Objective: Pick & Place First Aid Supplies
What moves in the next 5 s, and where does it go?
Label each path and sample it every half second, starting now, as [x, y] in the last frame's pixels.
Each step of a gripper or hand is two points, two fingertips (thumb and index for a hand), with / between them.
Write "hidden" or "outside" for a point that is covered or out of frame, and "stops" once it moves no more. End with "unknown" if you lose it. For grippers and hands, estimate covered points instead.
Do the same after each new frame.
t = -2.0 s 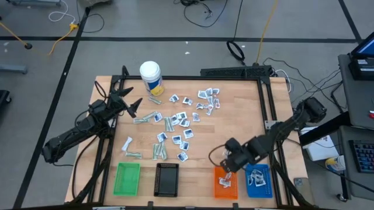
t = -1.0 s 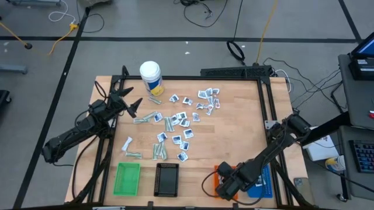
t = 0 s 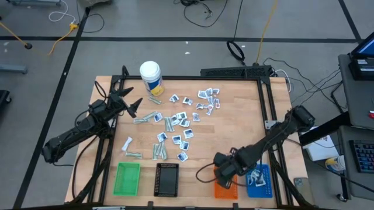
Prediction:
robot's right gripper: [223, 174]/[226, 168] [223, 151]/[224, 144] [218, 120]/[222, 116] [220, 96]/[225, 94] [219, 94]/[223, 93] [217, 102]/[221, 101] [217, 104]/[219, 104] [222, 102]/[222, 102] [225, 109]/[225, 108] [221, 139]/[221, 139] [226, 165]/[226, 165]

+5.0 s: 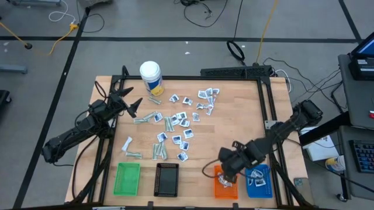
robot's right gripper: [226, 165]/[226, 165] [222, 181]/[222, 181] [225, 186]/[225, 185] [226, 184]/[226, 176] [222, 171]/[221, 163] [209, 142]/[212, 136] [209, 111]/[214, 107] [208, 100]/[214, 99] [205, 109]/[211, 108] [205, 111]/[210, 110] [210, 111]/[210, 110]

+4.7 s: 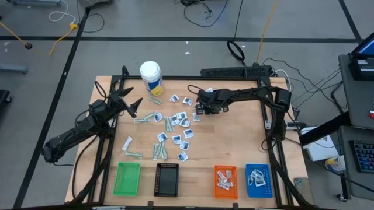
robot's right gripper: [208, 111]/[209, 111] [214, 110]/[214, 110] [227, 111]/[228, 111] [225, 127]/[225, 127] [227, 156]/[227, 156] [226, 179]/[226, 178] [225, 182]/[225, 181] [224, 182]/[223, 173] [222, 165]/[219, 156] [215, 135]/[211, 127] [213, 111]/[211, 103]

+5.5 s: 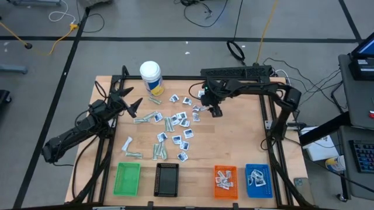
robot's right gripper: [207, 109]/[206, 101] [206, 112]/[205, 105] [207, 109]/[207, 109] [208, 106]/[208, 106] [211, 128]/[211, 128] [222, 163]/[222, 163] [229, 180]/[229, 180] [229, 179]/[229, 179] [226, 182]/[229, 173] [222, 174]/[223, 165] [215, 154]/[214, 145]

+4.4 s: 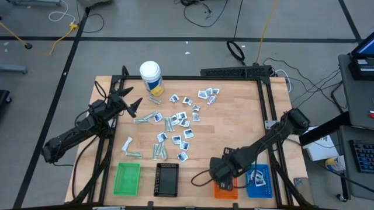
small white ointment packet: [212, 100] [212, 100] [212, 100] [212, 100] [212, 100] [212, 100] hidden hidden hidden [217, 135] hidden
human hand: outside outside outside outside [224, 209]/[227, 204] [216, 209]/[219, 203] outside outside outside outside outside
robot's right gripper: [223, 177]/[224, 167] [217, 161]/[216, 152] [212, 122]/[211, 114] [216, 95]/[217, 88] [212, 98]/[211, 92] [211, 104]/[209, 98] [209, 103]/[209, 103] [211, 97]/[211, 97] [215, 108]/[215, 108] [219, 148]/[219, 148] [231, 168]/[231, 168]

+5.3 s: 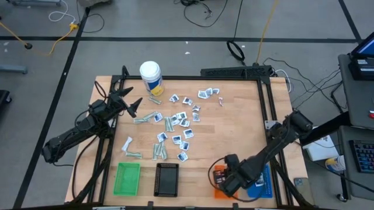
robot's right gripper: [228, 174]/[228, 174] [226, 175]/[227, 174] [221, 172]/[228, 170] [217, 153]/[223, 151] [212, 122]/[218, 120] [216, 96]/[222, 95] [219, 96]/[224, 95] [218, 105]/[223, 104] [216, 103]/[216, 103] [214, 105]/[214, 105] [218, 112]/[218, 112]

